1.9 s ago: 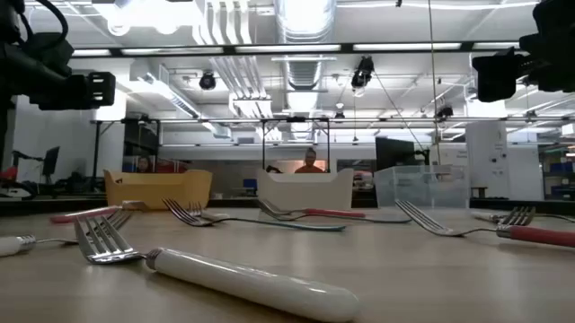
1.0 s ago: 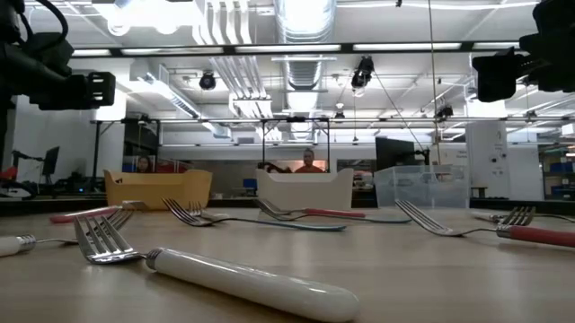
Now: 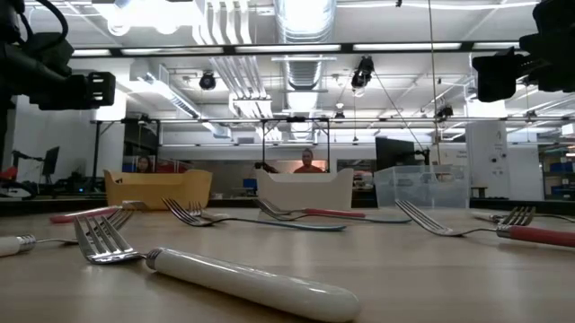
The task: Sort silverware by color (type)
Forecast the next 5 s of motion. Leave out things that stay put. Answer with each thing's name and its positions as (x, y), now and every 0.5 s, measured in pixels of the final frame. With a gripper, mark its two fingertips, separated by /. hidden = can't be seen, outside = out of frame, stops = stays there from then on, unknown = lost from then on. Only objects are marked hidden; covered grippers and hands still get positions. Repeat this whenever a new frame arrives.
robot's left gripper: (89, 105)/(97, 105) (89, 105)/(97, 105) (89, 105)/(97, 105) (89, 105)/(97, 105) (89, 105)/(97, 105) (89, 105)/(97, 105) (89, 105)/(97, 105) (109, 100)/(116, 96) (149, 69)/(151, 62) (161, 59)/(161, 51) outside
robot's right gripper: (521, 63)/(474, 81) (521, 63)/(474, 81) (521, 63)/(474, 81) (521, 63)/(474, 81) (499, 27)/(462, 64) (463, 39)/(441, 75) (441, 27)/(427, 57) (430, 13)/(419, 43) (397, 15)/(391, 40) (365, 13)/(364, 36) (347, 20)/(349, 44)

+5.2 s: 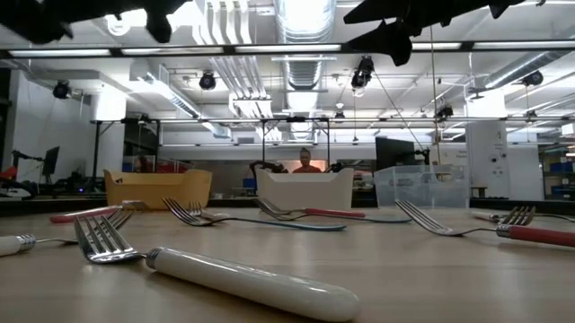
blue metal fork: (331, 215) (331, 215) (331, 215) (331, 215) (331, 215) (331, 215) (331, 215) (331, 215) (319, 160) (368, 139) (410, 142)
robot's left gripper: outside outside outside (193, 13)/(193, 10) stops
robot's right gripper: (343, 23)/(345, 46) (341, 25)/(344, 48) (327, 23)/(333, 45) (288, 71)/(301, 85) (305, 145)/(319, 153) (315, 204)/(322, 203) (318, 234)/(323, 230) (315, 231)/(315, 230) (302, 164)/(303, 164) (360, 128)/(361, 129) (410, 148)/(411, 148)

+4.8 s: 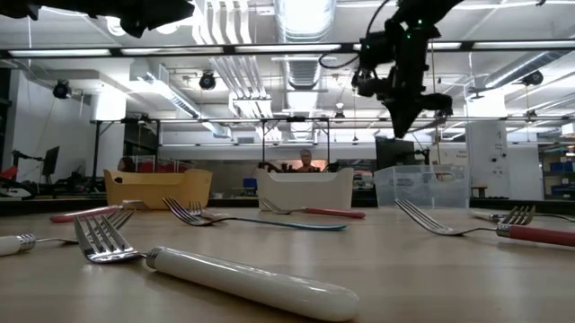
blue metal fork: (407, 134) (415, 155) (419, 166) (420, 178) (421, 189) (422, 201) stops
red-handled fork: (99, 212) (99, 212) (99, 212) (99, 212) (99, 212) (99, 212) (99, 212) (99, 212) (99, 212) (99, 211) (106, 194)
robot's left gripper: (194, 15)/(194, 12) (194, 15)/(194, 12) (194, 15)/(194, 12) (194, 15)/(194, 12) (194, 16)/(194, 13) (195, 42)/(196, 37) (127, 170)/(134, 167) (117, 189)/(125, 189) (108, 201)/(121, 204) (106, 215)/(117, 218) (105, 210)/(107, 210)
robot's right gripper: (399, 139)/(400, 139) (406, 159)/(407, 159) (410, 170)/(410, 170) (411, 180)/(413, 180) (398, 169)/(406, 170) (369, 123)/(373, 125) (363, 98)/(365, 101) (360, 95)/(362, 97) (362, 99)/(363, 100) (365, 104)/(366, 105) (367, 108)/(368, 110)

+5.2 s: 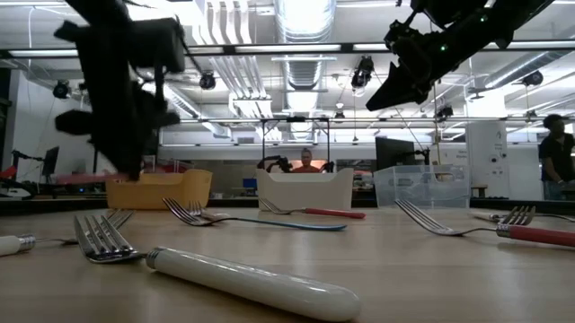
red-handled fork: (113, 178) (217, 24) (259, 13) (309, 15) (343, 12) (345, 12) (351, 28) (353, 27) (363, 37) (356, 61) (335, 74)
robot's left gripper: (135, 176)/(136, 176) (246, 5)/(245, 3) outside outside outside outside (360, 6)/(360, 3) (362, 6)/(361, 3) (359, 21)/(356, 7) (323, 72)/(325, 62) (296, 63)/(303, 59)
robot's right gripper: (366, 108)/(367, 109) (350, 64)/(349, 67) (360, 14)/(351, 28) outside outside outside outside outside outside (355, 50)/(355, 51) (336, 57)/(337, 57)

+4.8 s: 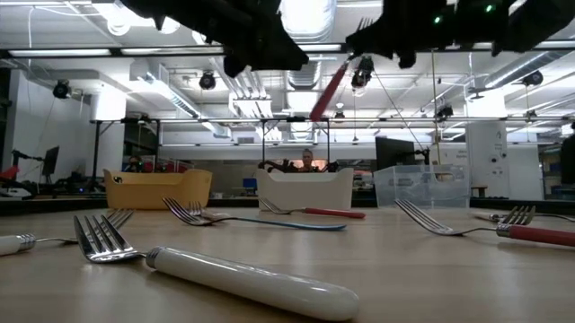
red-handled fork: (342, 70) (325, 81) (307, 91) (304, 93) (279, 98) (203, 119) (170, 131) (151, 140) (150, 153) (150, 161) hidden
robot's left gripper: (300, 65)/(305, 60) (297, 77)/(309, 75) (300, 98)/(312, 98) (307, 98)/(310, 98) (286, 105)/(289, 105) (197, 130)/(198, 130) (162, 129)/(162, 129) (146, 147)/(145, 147) (148, 162)/(147, 161) (152, 175)/(152, 175) (155, 177)/(155, 177)
robot's right gripper: (344, 45)/(344, 45) (322, 67)/(322, 67) (322, 66)/(322, 67) (321, 66)/(322, 67) (321, 61)/(327, 68) (339, 53)/(348, 61) (343, 61)/(351, 67) (342, 72)/(351, 77) stops

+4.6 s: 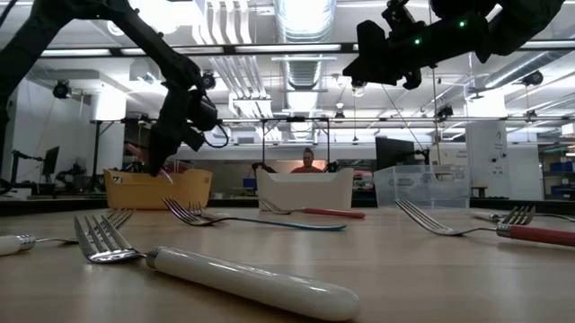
robot's left gripper: (152, 176)/(152, 176) (155, 177)/(155, 176) (181, 146)/(182, 145) (228, 93)/(228, 92) (237, 73)/(236, 72) (238, 76)/(238, 75) (231, 89)/(231, 87) (232, 79)/(231, 76) (236, 72)/(235, 70) (236, 70)/(236, 68) (239, 64)/(239, 62)
robot's right gripper: (343, 76)/(351, 79) (343, 76)/(351, 79) (336, 77)/(343, 85) (345, 84)/(353, 94) (392, 86)/(401, 101) outside outside outside outside outside (528, 122)/(528, 123)

